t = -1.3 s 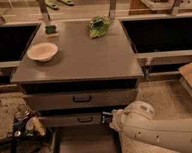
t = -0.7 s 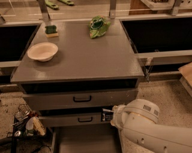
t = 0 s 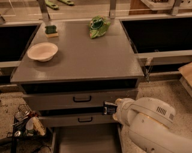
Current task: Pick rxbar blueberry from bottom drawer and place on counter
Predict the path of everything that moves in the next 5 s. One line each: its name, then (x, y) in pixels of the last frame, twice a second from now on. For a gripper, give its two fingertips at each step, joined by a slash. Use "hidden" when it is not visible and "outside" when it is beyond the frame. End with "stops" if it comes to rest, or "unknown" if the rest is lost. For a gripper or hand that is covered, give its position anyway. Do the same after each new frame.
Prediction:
dark blue snack bar: (113, 109) (113, 108) (114, 102) (114, 96) (114, 89) (116, 85) (121, 72) (119, 70) (116, 68) (114, 67) (113, 66)
robot gripper: (113, 117)/(116, 102) (114, 116)/(116, 101) (114, 110)/(117, 95) (115, 103)/(117, 88) (115, 96)/(117, 82) (117, 92)/(119, 78) (122, 79)/(124, 65) (119, 77)/(122, 63) (116, 75)/(119, 62) (113, 73)/(117, 60) (112, 72)/(116, 60)

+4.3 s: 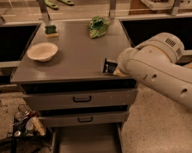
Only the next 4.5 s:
dark blue snack bar: (114, 67) (113, 66) (112, 66) (111, 65) (109, 61) (108, 62) stops
robot gripper: (114, 74)/(117, 61) (113, 73)/(116, 60) (111, 72)/(115, 59) (111, 71)/(114, 58) (109, 66)/(112, 54) (107, 68)/(111, 56) (107, 68)/(110, 56) (107, 68)/(110, 56) (107, 72)/(112, 51) (107, 78)/(115, 44)

